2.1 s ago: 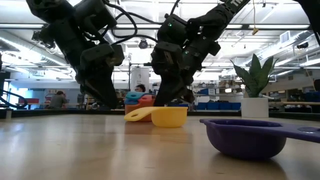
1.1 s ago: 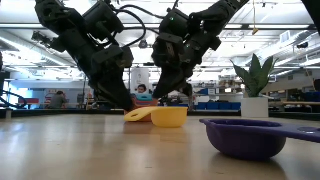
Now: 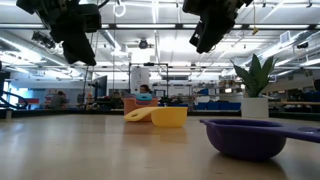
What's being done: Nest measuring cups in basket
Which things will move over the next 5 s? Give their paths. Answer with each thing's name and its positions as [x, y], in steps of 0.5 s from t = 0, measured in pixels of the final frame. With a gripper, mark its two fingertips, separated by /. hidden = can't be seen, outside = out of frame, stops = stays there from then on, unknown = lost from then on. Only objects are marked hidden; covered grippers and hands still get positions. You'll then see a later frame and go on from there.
yellow measuring cup: [162, 116] [162, 116] [162, 116] [164, 116] [183, 102] [195, 82] [171, 83] [146, 84] [140, 85] [138, 87] [135, 87]
robot's left gripper: [95, 65]/[94, 57] [85, 72]/[84, 66] [80, 76]/[78, 70] [79, 77]/[77, 71] [79, 76]/[77, 71] [79, 76]/[77, 71] [78, 77]/[76, 72] [77, 59]/[76, 52] [79, 46]/[78, 37] stops
robot's right gripper: [199, 50]/[198, 52] [192, 50]/[187, 57] [185, 81]/[175, 85] [191, 122]/[181, 121] [199, 121]/[198, 121] [195, 62]/[194, 62] [158, 66]/[158, 66] [150, 90]/[149, 90] [154, 94]/[151, 93] [150, 93]/[145, 92] [144, 91]/[139, 89]

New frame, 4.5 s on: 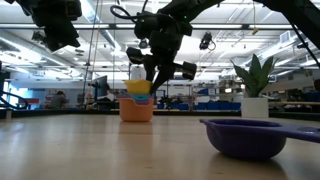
yellow measuring cup: [138, 87] [135, 87] [132, 87] [129, 94] [127, 98] [127, 98] [127, 98] [131, 98] [135, 98] stops
robot's left gripper: [79, 46]/[78, 37] [79, 46]/[78, 37] [79, 46]/[78, 37] [76, 49]/[75, 40] [81, 70]/[83, 65] [91, 91]/[92, 90] [102, 102]/[102, 100] [114, 103]/[113, 100] [114, 108]/[112, 104] [89, 80]/[85, 74] [46, 52]/[38, 40]
robot's right gripper: [150, 93]/[145, 92] [144, 91]/[139, 89] [142, 90]/[137, 88] [147, 78]/[141, 76] [154, 76]/[153, 76] [171, 95]/[171, 95] [162, 103]/[162, 103] [148, 97]/[148, 97] [149, 105]/[149, 105] [160, 66]/[160, 66] outside

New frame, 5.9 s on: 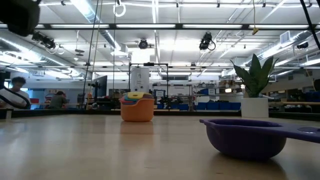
green measuring cup: hidden hidden hidden hidden hidden hidden hidden [33, 59] [86, 63] [129, 68] [132, 82]
robot's left gripper: outside outside outside outside outside outside outside [53, 71]/[53, 70] [119, 53]/[119, 52] [133, 80]/[134, 80] [134, 89]/[135, 88]
robot's right gripper: outside outside outside outside outside outside outside outside [182, 7]/[182, 7] [181, 14]/[181, 14] [181, 16]/[181, 16]

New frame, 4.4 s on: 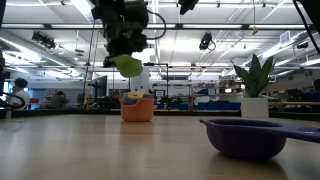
green measuring cup: [128, 66] [131, 79] [134, 93] [134, 96] stops
purple measuring cup: [255, 137] [255, 137] [255, 137] [255, 137] [255, 137] [255, 137] [255, 137] [255, 137] [255, 137] [254, 138] [260, 130]
robot's left gripper: [129, 76]/[130, 76] [134, 89]/[135, 89] [133, 90]/[136, 87] [123, 64]/[125, 61] [104, 30]/[105, 26] [88, 7]/[88, 2] outside outside outside stops
robot's right gripper: [181, 14]/[181, 14] [181, 15]/[181, 15] [181, 17]/[181, 17] [190, 5]/[190, 5] outside outside outside [269, 4]/[267, 9] [259, 38]/[252, 58] [256, 110]/[248, 124] [245, 144]/[242, 149]

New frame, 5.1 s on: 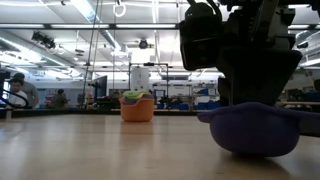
purple measuring cup: [261, 128] [205, 84] [182, 85] [159, 85] [135, 85] [137, 89] [135, 92] [130, 93] [125, 93] stops
robot's left gripper: outside outside outside outside outside outside outside outside outside outside [72, 32]/[72, 28]
robot's right gripper: [243, 146]/[242, 148] [185, 92]/[185, 93] [148, 67]/[149, 67] [143, 75]/[143, 75] [143, 90]/[144, 90] [146, 91]/[150, 93] [135, 85]/[140, 89] [139, 87]/[142, 89] [140, 86]/[143, 88] [148, 74]/[148, 74] [166, 53]/[166, 53]

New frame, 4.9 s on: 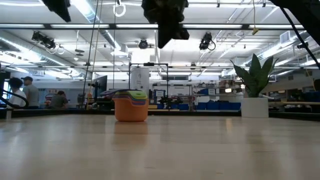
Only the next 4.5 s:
orange measuring cup: [131, 109] [131, 109] [131, 109] [130, 109] [129, 109] [129, 109] [129, 109] [124, 109] [119, 109] [119, 109]
blue measuring cup: [133, 105] [133, 105] [133, 105] [131, 105] [130, 105] [130, 105] [130, 105] [125, 105] [121, 105] [121, 105]
magenta measuring cup: [133, 103] [133, 103] [133, 103] [131, 103] [130, 103] [130, 103] [130, 103] [125, 103] [121, 103] [121, 103]
teal measuring cup: [134, 101] [134, 101] [134, 101] [131, 101] [129, 101] [129, 101] [129, 101] [125, 101] [121, 101] [121, 101]
yellow measuring cup: [134, 98] [134, 98] [134, 98] [131, 98] [129, 98] [129, 98] [129, 98] [125, 98] [121, 98] [121, 98]
green measuring cup: [135, 96] [135, 96] [135, 96] [131, 96] [128, 96] [128, 96] [128, 96] [126, 96] [122, 96] [122, 96]
robot's left gripper: [69, 22]/[68, 18] [89, 73]/[88, 71] [99, 92]/[100, 90] [106, 98]/[106, 96] [116, 99]/[117, 96] [110, 101]/[110, 98] [113, 106]/[113, 103] [119, 106]/[120, 103] [107, 116]/[107, 114] [95, 97]/[95, 94]
robot's right gripper: [159, 49]/[159, 49] [169, 79]/[169, 79] [156, 102]/[156, 102] [144, 96]/[144, 96] [137, 91]/[137, 91] [151, 87]/[152, 87] [146, 103]/[146, 103] [133, 102]/[134, 102] [139, 104]/[139, 105] [153, 82]/[153, 82]

